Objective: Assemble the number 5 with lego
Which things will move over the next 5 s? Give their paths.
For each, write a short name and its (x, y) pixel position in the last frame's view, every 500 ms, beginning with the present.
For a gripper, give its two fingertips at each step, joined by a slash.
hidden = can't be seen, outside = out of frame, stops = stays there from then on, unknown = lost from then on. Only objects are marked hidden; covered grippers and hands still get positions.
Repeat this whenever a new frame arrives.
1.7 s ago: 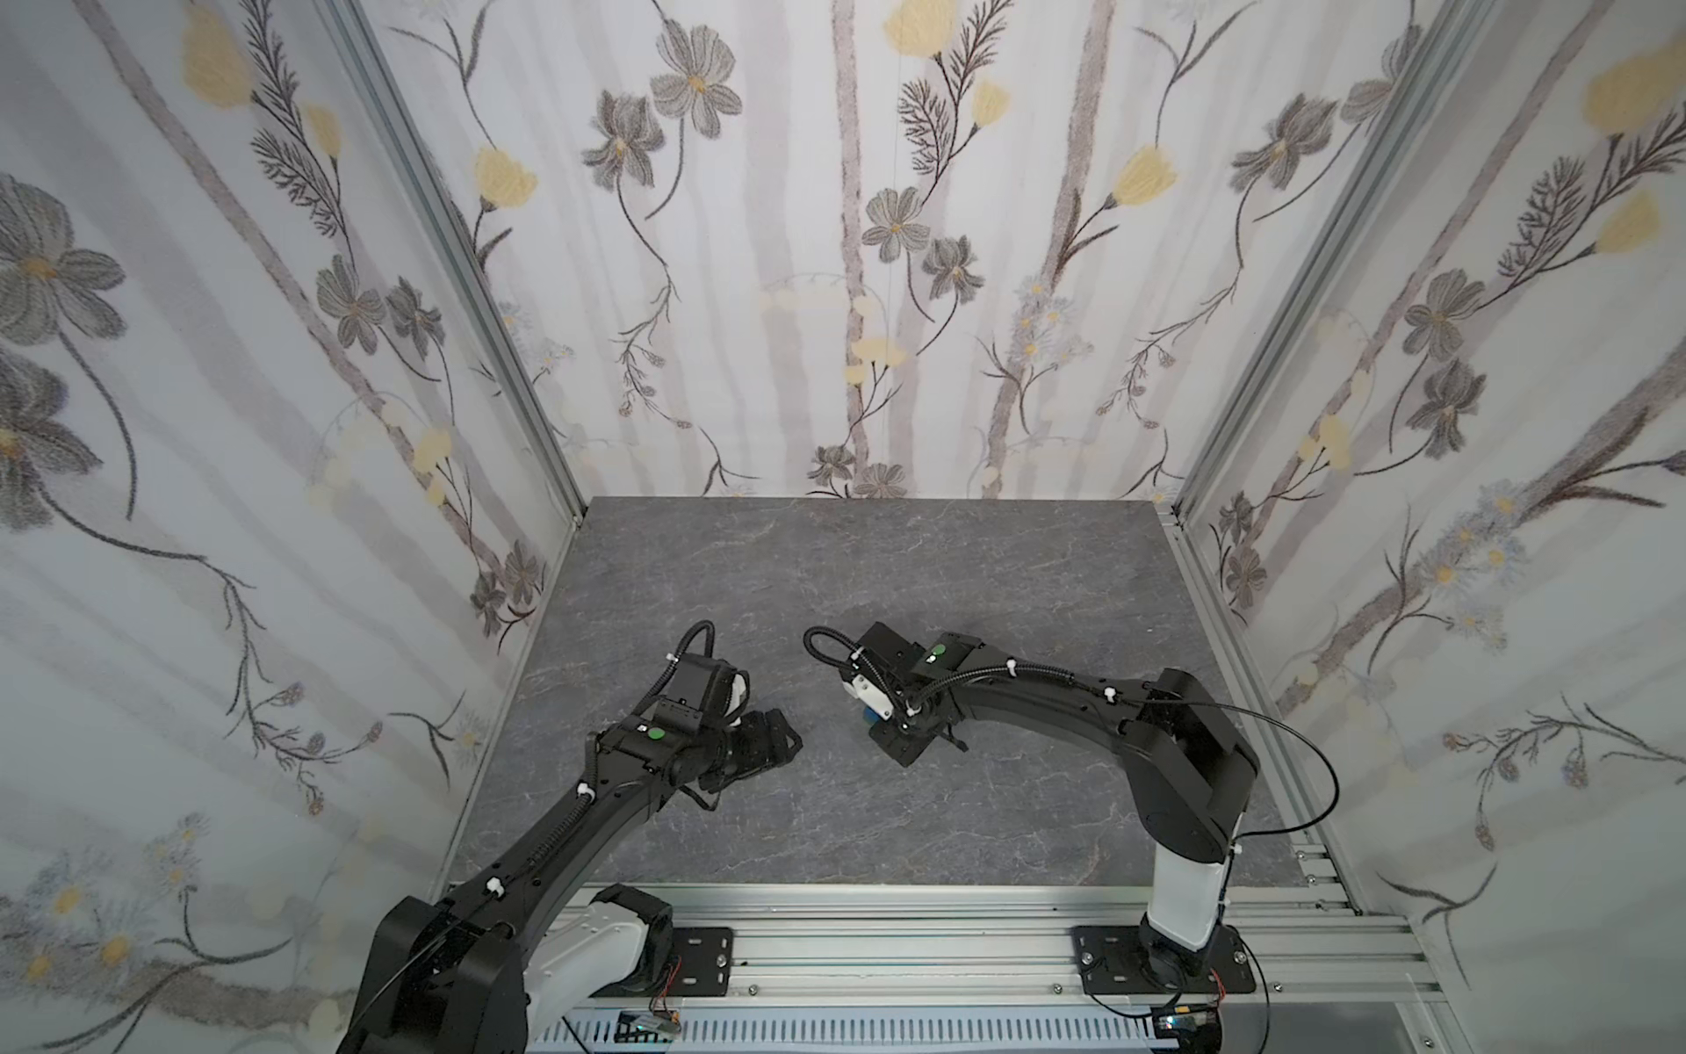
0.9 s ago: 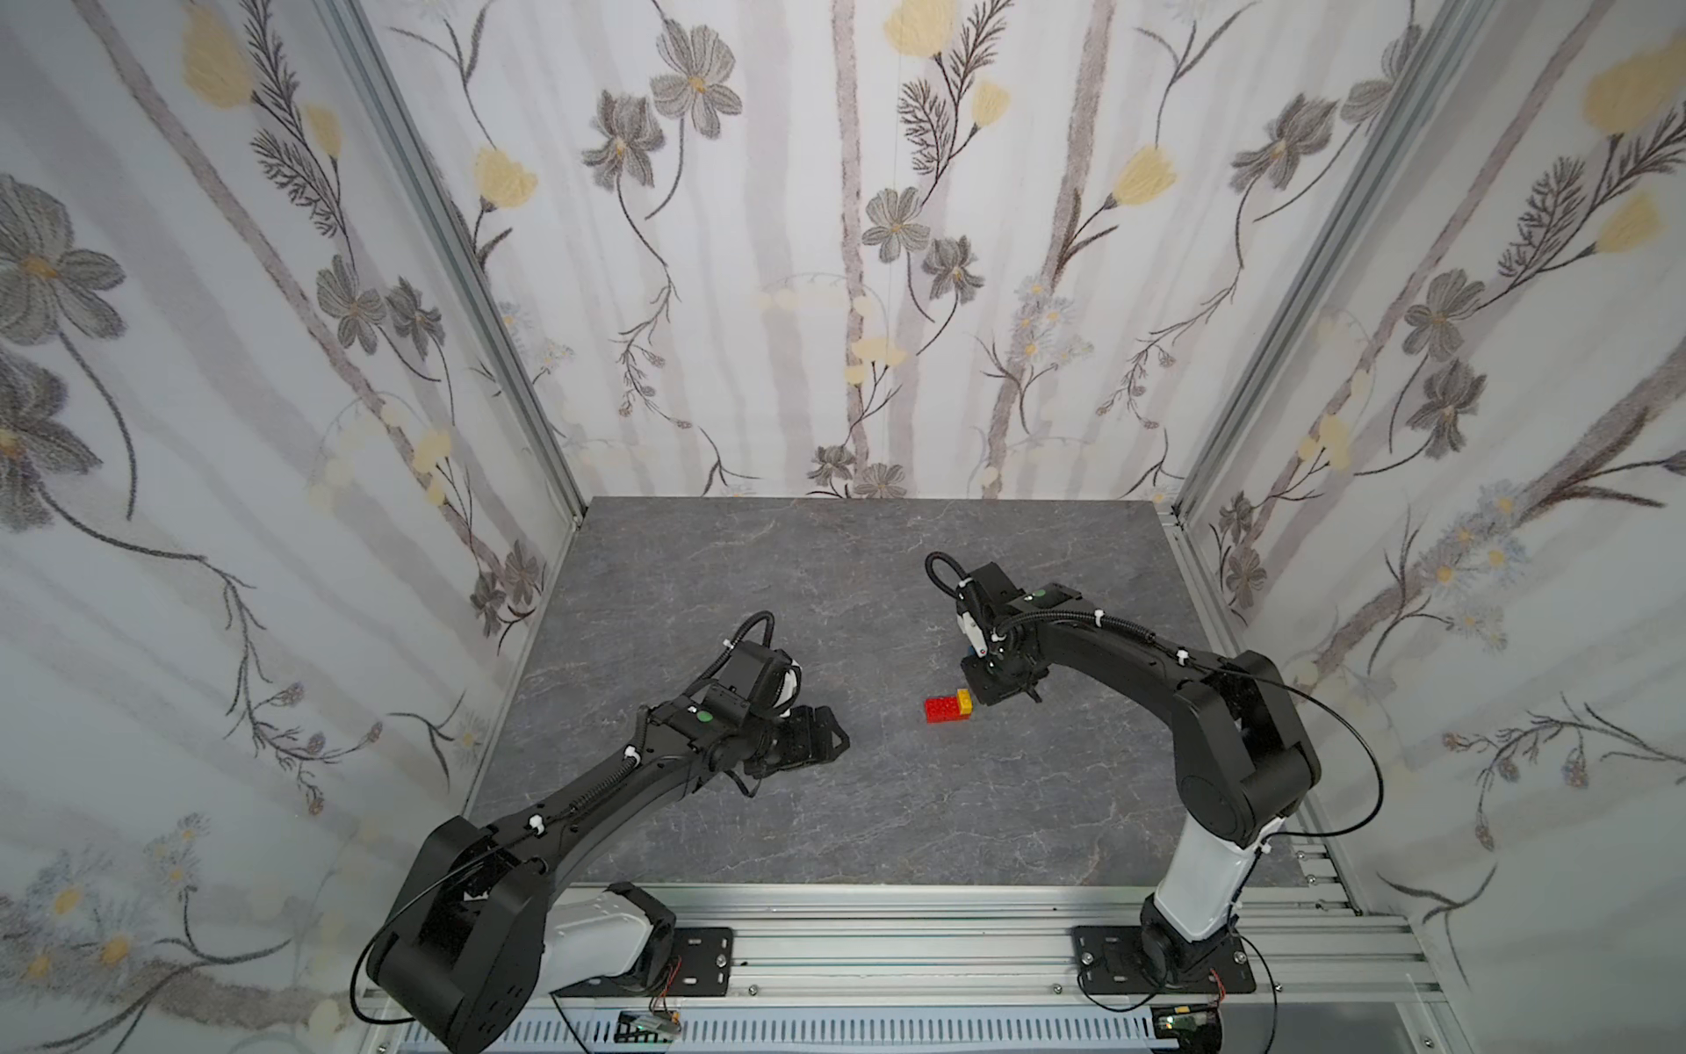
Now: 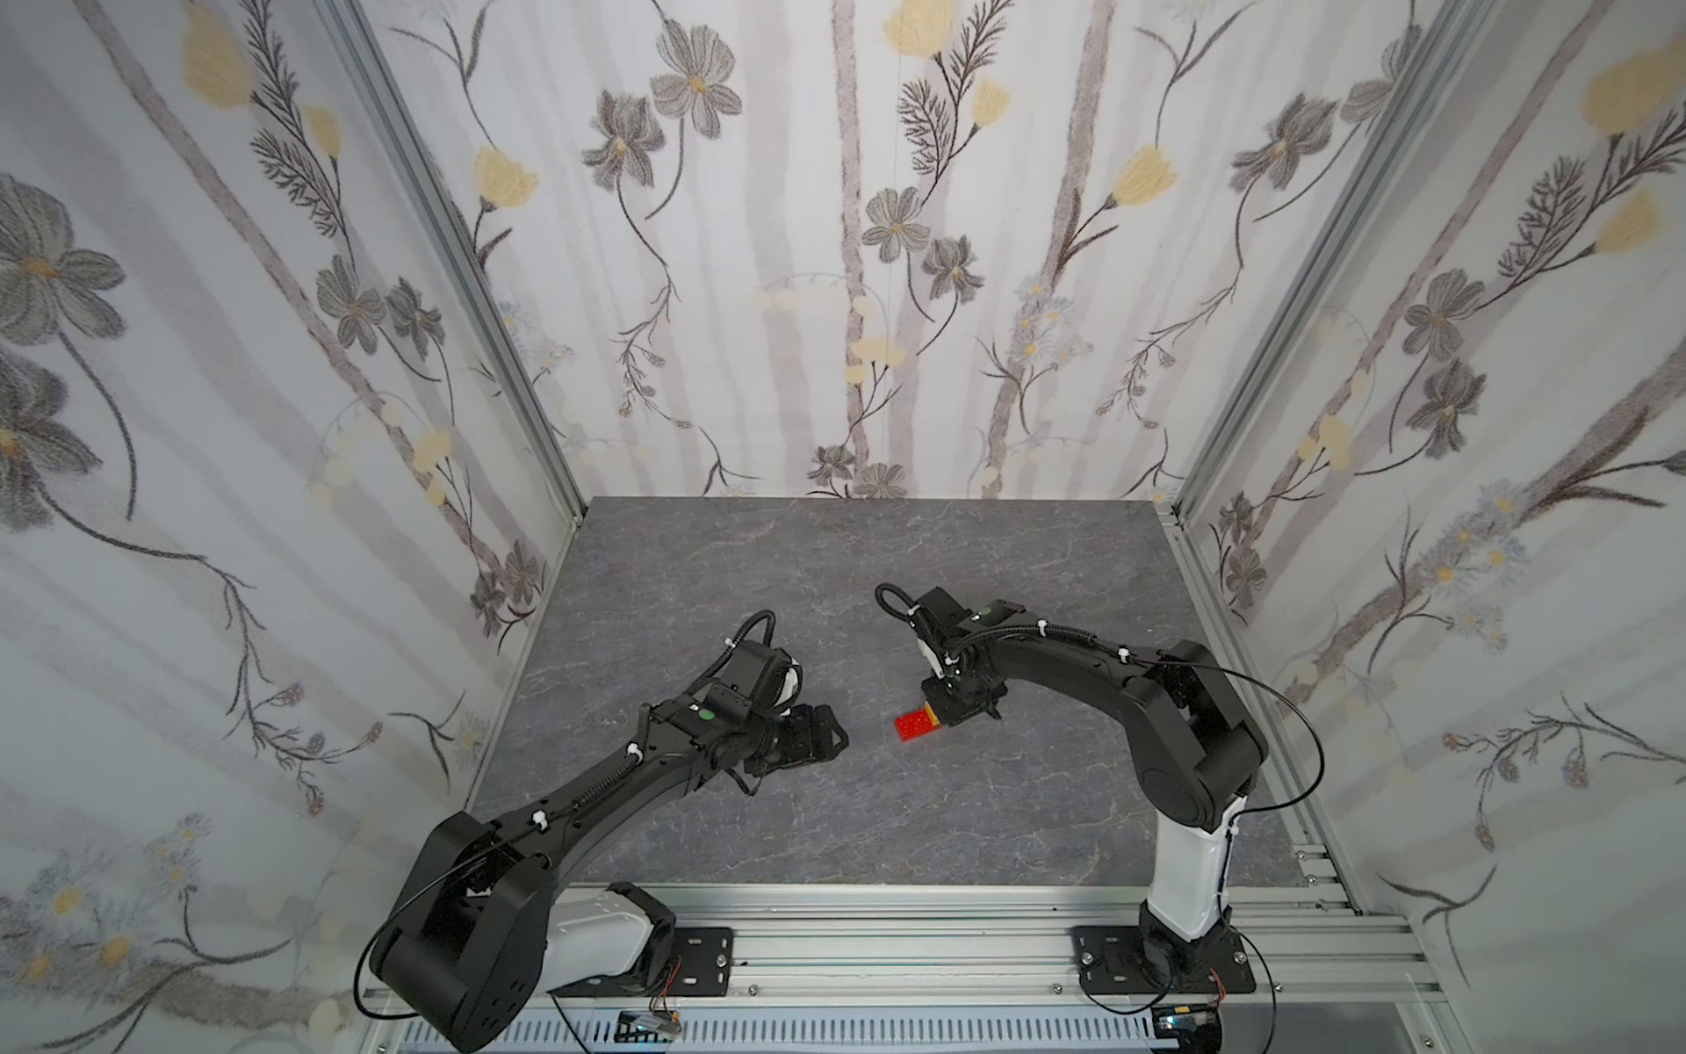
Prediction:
red and yellow lego piece: (919, 722) (897, 732) (874, 741) stops
robot's left gripper: (800, 753)/(846, 741) (795, 757)/(842, 746) (790, 762)/(834, 752) (781, 768)/(825, 758) stops
robot's right gripper: (947, 715)/(965, 707) (913, 743)/(931, 734) (907, 743)/(924, 733) (887, 742)/(899, 727) (886, 747)/(894, 731) (888, 748)/(894, 730) (887, 747)/(892, 729) (889, 746)/(894, 728) (891, 747)/(896, 730) (887, 749)/(892, 731) (895, 733)/(901, 715)

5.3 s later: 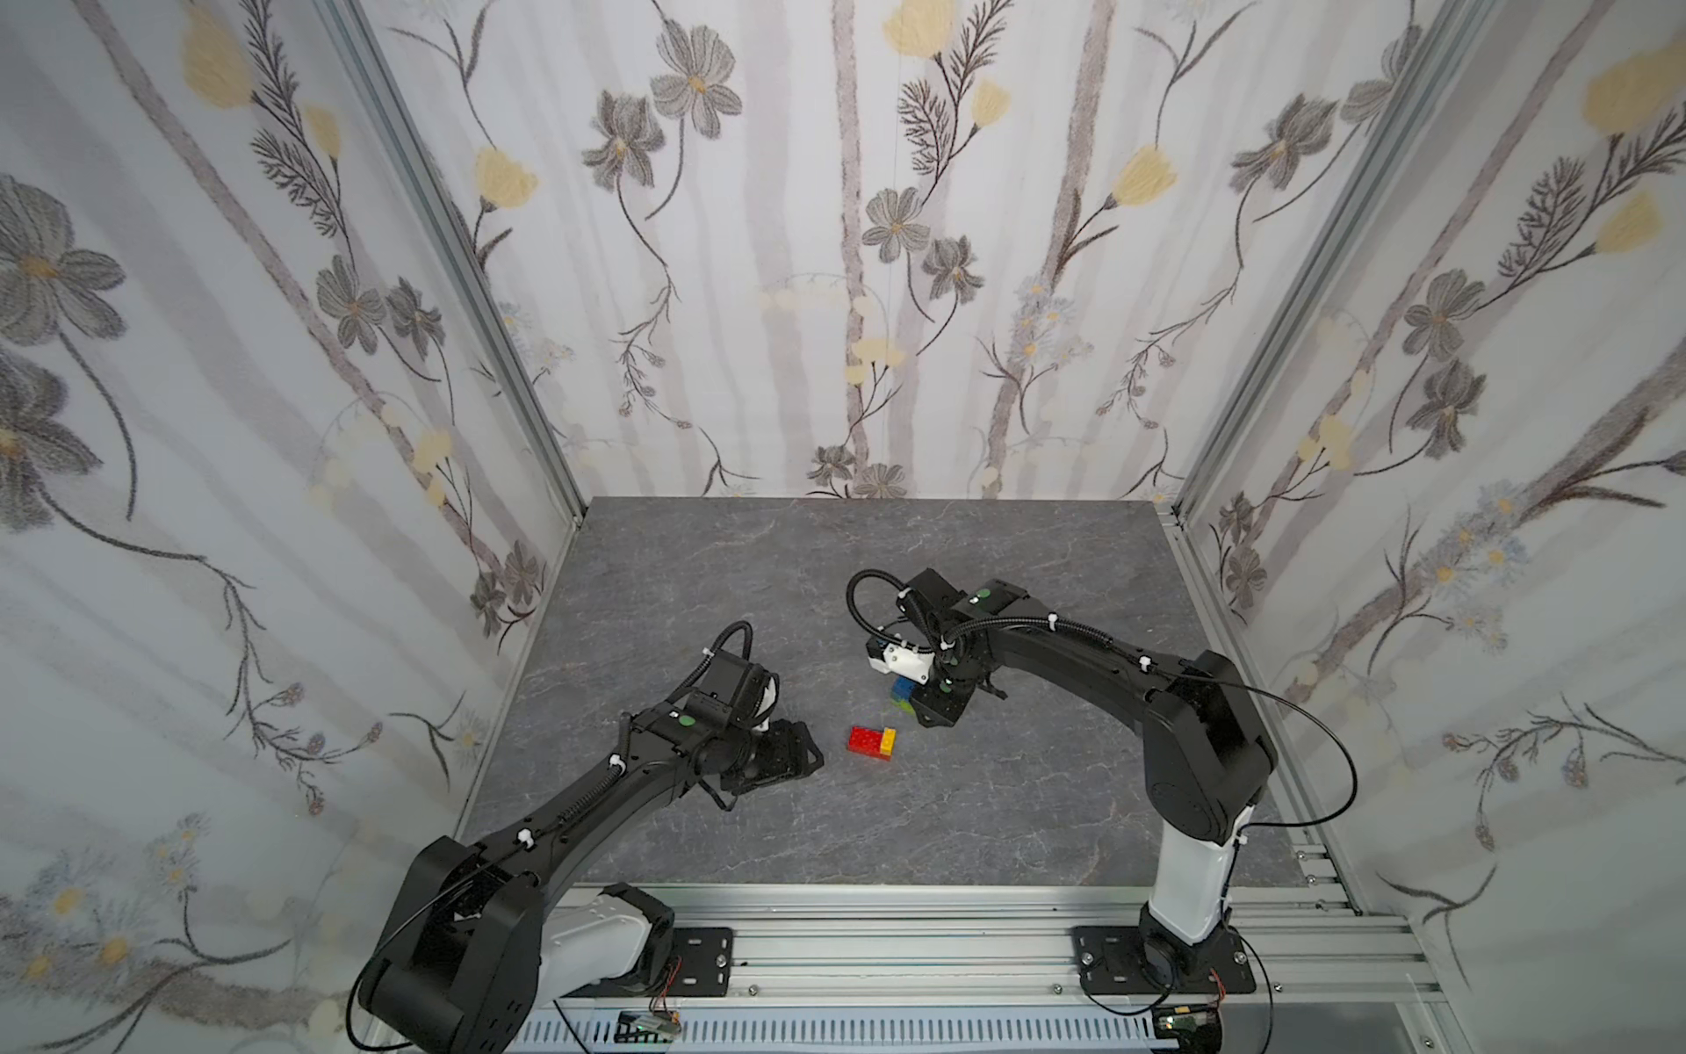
blue and green lego piece: (906, 696) hidden hidden (946, 719) (946, 719) (946, 719) (946, 719) (946, 719) hidden hidden hidden
robot's right gripper: (924, 722)/(933, 706) (951, 741)/(963, 728) (947, 739)/(967, 718) (919, 705)/(945, 685) (924, 708)/(944, 693) (928, 707)/(939, 698) (921, 709)/(948, 687) (934, 730)/(966, 706) (932, 739)/(961, 717) stops

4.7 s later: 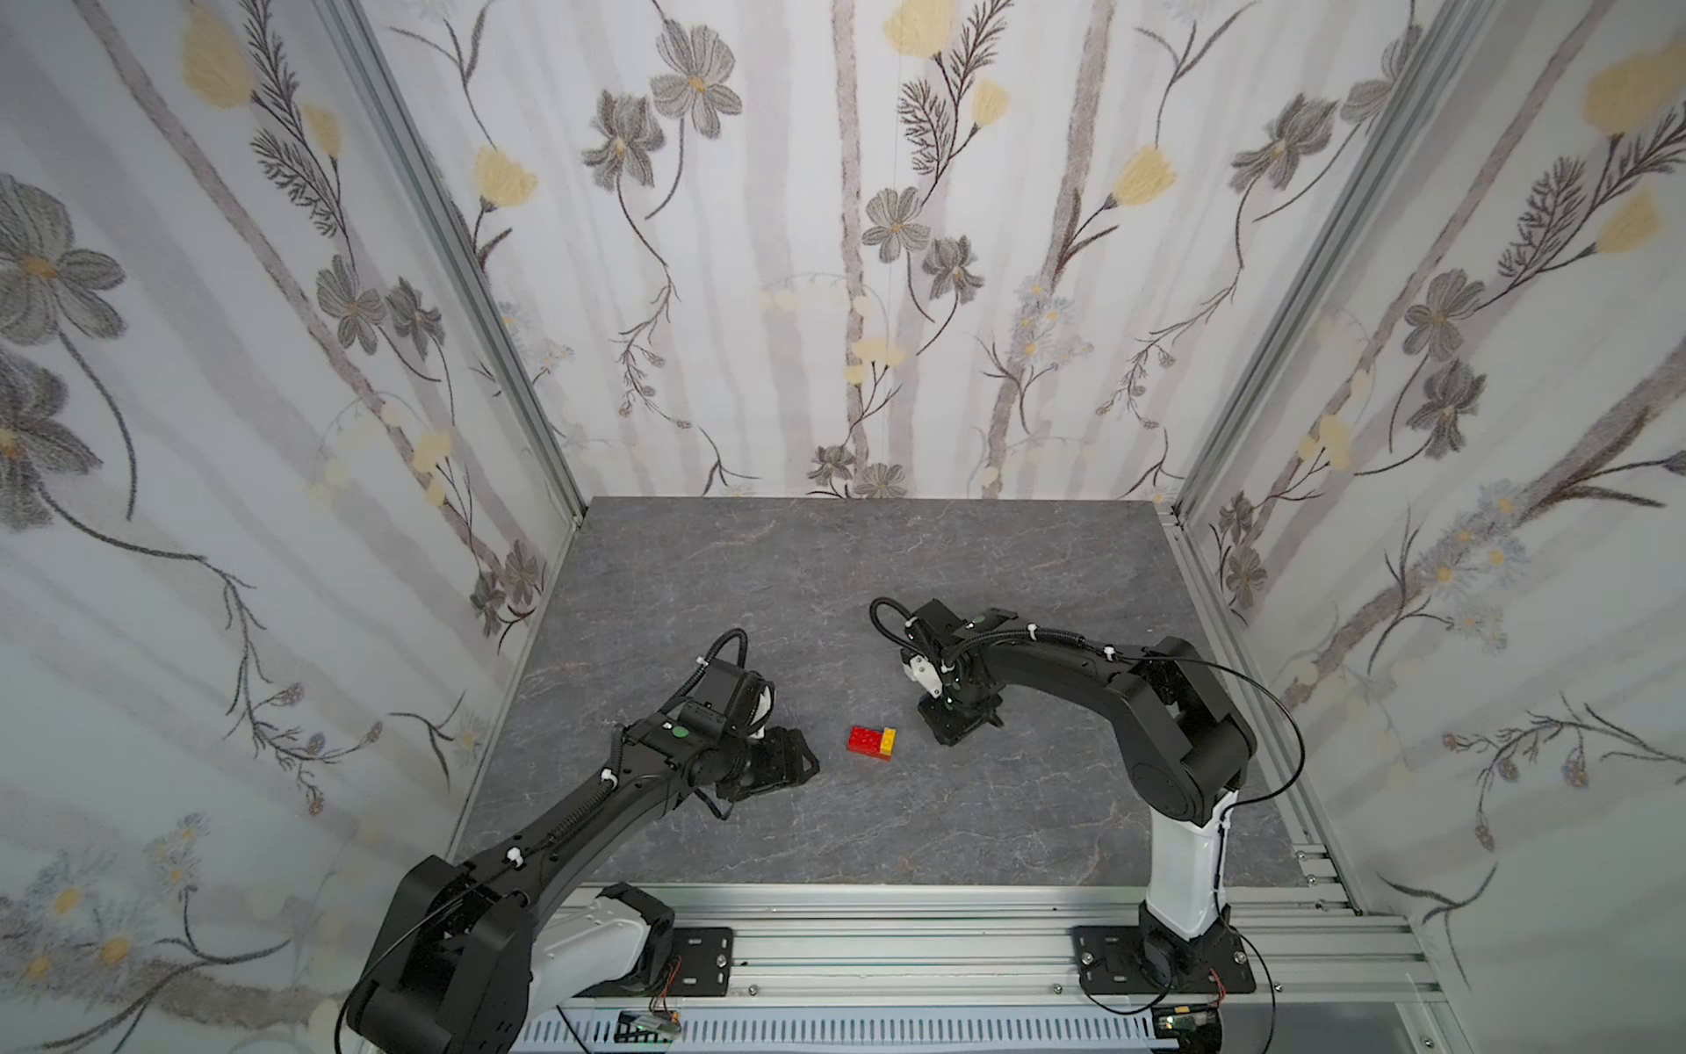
robot's right gripper: (942, 739)/(960, 726) (939, 730)/(954, 720) (895, 739)/(907, 724) (886, 743)/(893, 726) (885, 749)/(890, 732) (887, 748)/(892, 731) (884, 754)/(889, 736) (889, 754)/(893, 736) stops

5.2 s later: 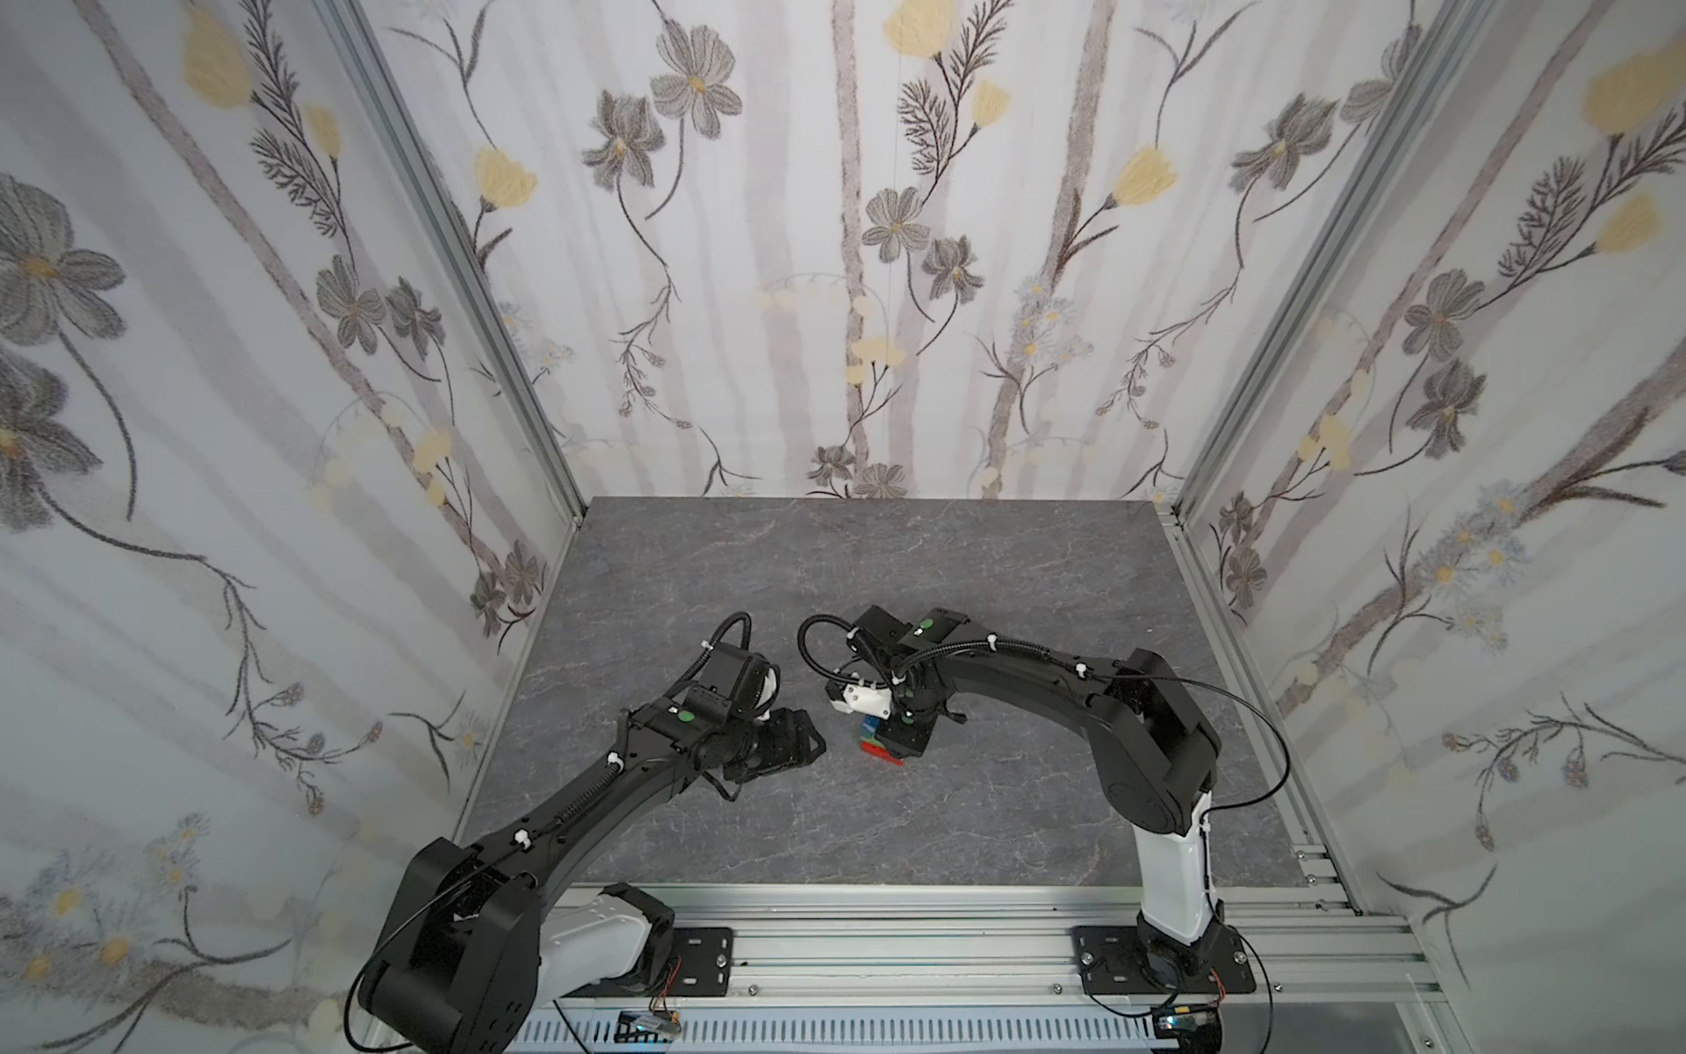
robot's left gripper: (782, 759)/(824, 747) (780, 765)/(822, 752) (787, 739)/(838, 723) (828, 713)/(868, 693) (848, 723)/(876, 700) (859, 725)/(880, 703) (864, 729)/(883, 709) (868, 726)/(883, 709) (869, 725)/(883, 710) (865, 729)/(885, 708) (844, 718)/(870, 694)
robot's right gripper: (896, 753)/(903, 736) (893, 755)/(905, 727) (903, 736)/(921, 704) (926, 756)/(950, 730) (921, 753)/(947, 731) (920, 755)/(946, 733) (921, 758)/(946, 737) (921, 761)/(946, 740) (921, 760)/(945, 739) (923, 753)/(948, 732) (903, 737)/(928, 711)

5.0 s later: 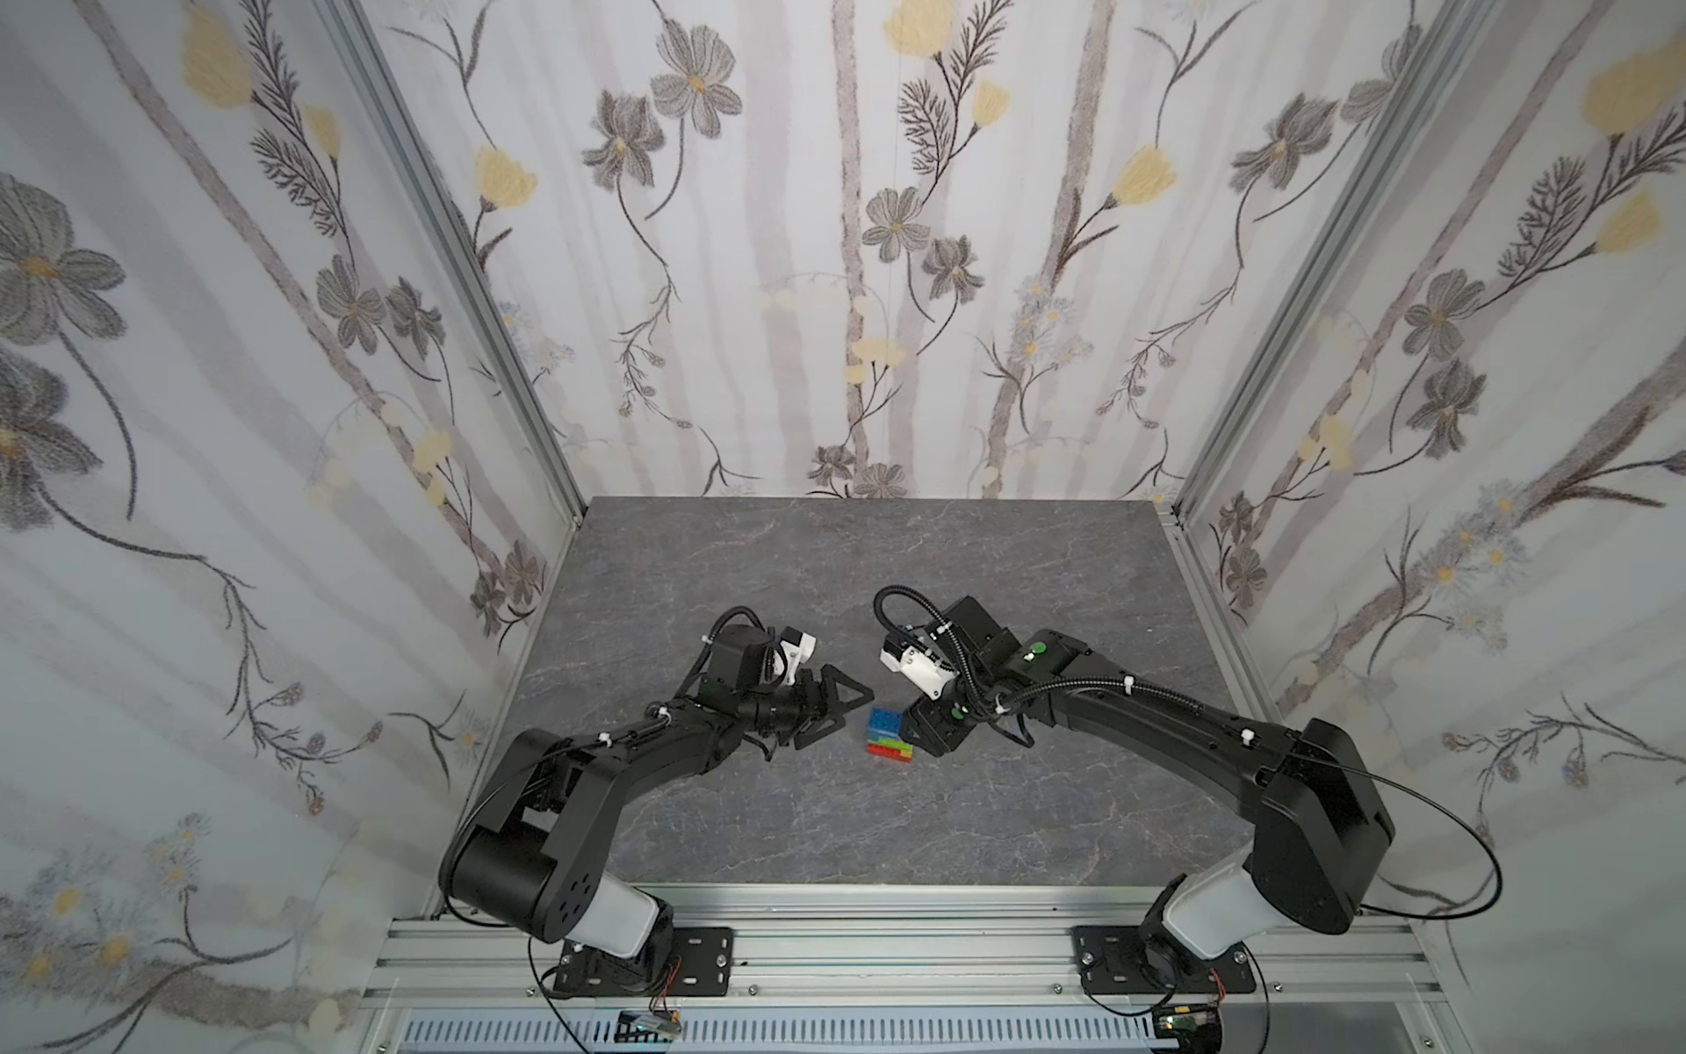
robot's left gripper: (844, 718)/(870, 694) (804, 735)/(837, 712) (796, 742)/(830, 718) (792, 745)/(826, 721) (791, 744)/(824, 720) (790, 745)/(824, 720) (791, 744)/(824, 719) (790, 747)/(823, 722) (788, 754)/(821, 735) (807, 756)/(837, 743) (796, 761)/(827, 749)
robot's right gripper: (903, 737)/(928, 711) (871, 733)/(892, 703) (870, 744)/(887, 715) (876, 736)/(884, 722) (873, 732)/(882, 718) (867, 744)/(876, 733) (871, 739)/(885, 725) (874, 723)/(891, 709) (889, 711)/(909, 695) (919, 769)/(932, 763) (909, 762)/(918, 760)

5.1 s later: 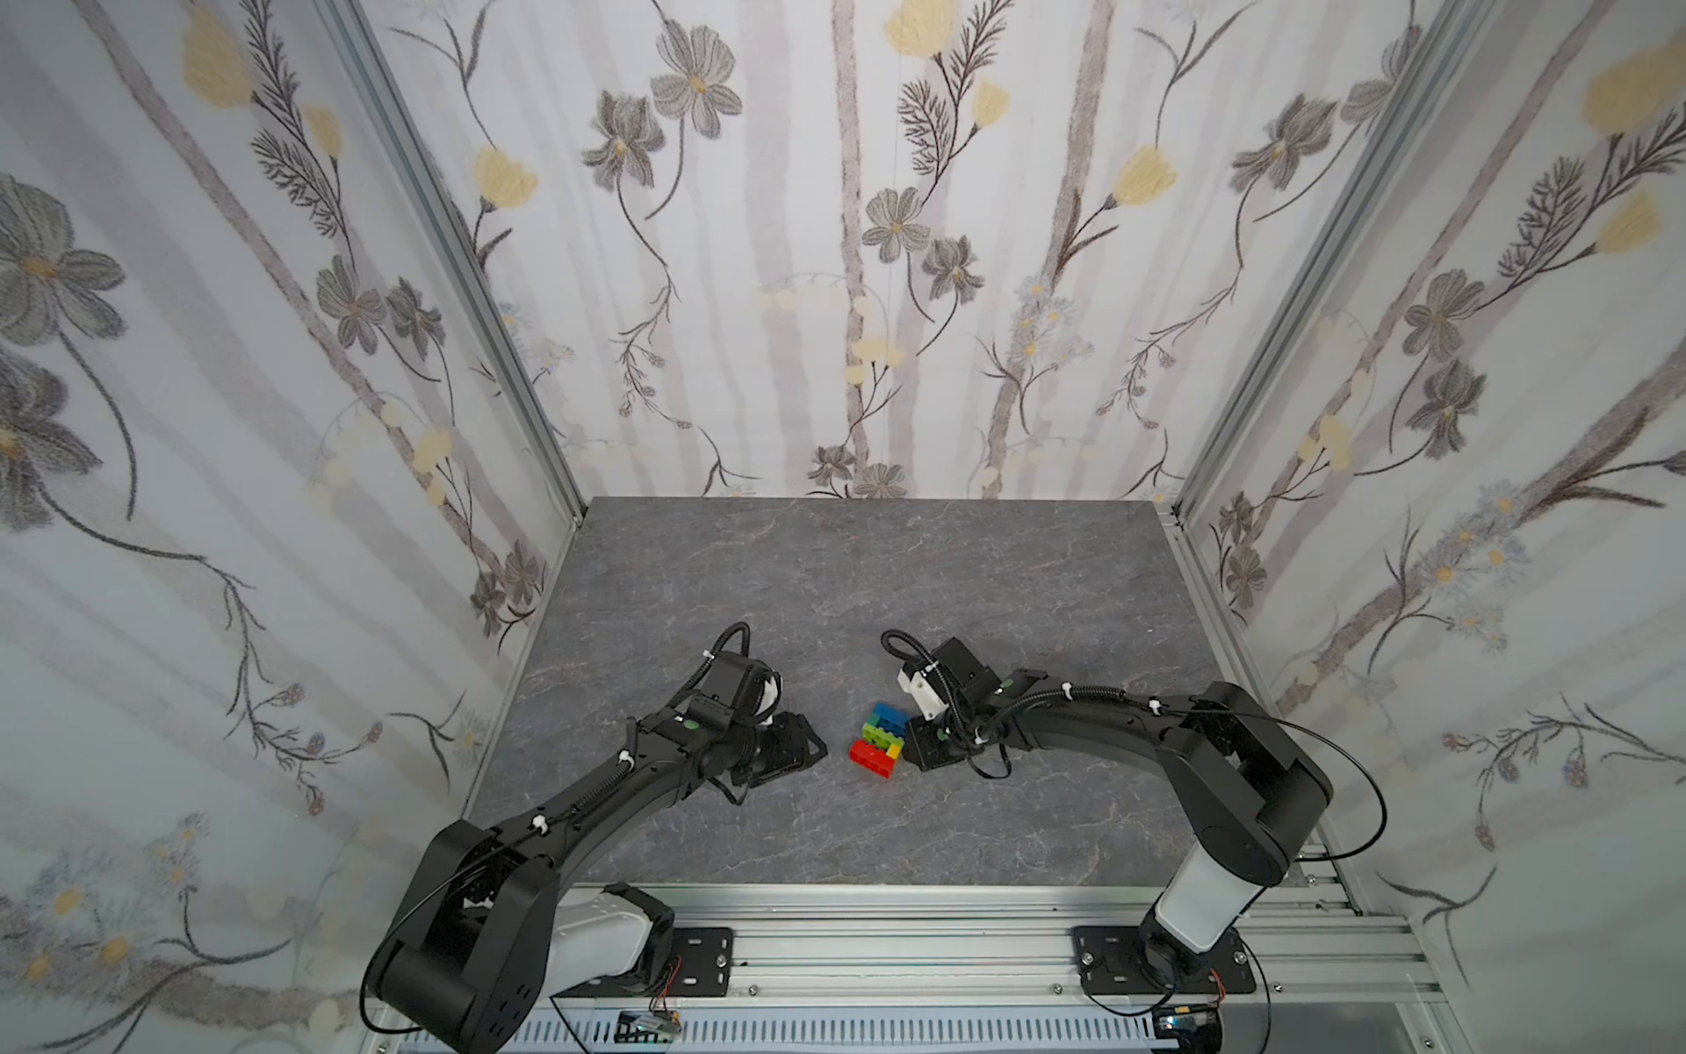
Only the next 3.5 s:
blue and green lego piece: (885, 725) (868, 718) (857, 711) stops
robot's left gripper: (794, 762)/(825, 750) (784, 770)/(815, 758) (780, 772)/(813, 760) (743, 728)/(800, 707) (684, 654)/(749, 637) (622, 661)/(686, 646) (645, 657)/(707, 649) (643, 652)/(706, 643)
robot's right gripper: (905, 756)/(913, 753) (889, 731)/(897, 728) (869, 703)/(879, 700) (890, 680)/(926, 670) (994, 650)/(1058, 645) (1078, 680)/(1148, 685) (1053, 665)/(1118, 659) (1048, 653)/(1111, 646)

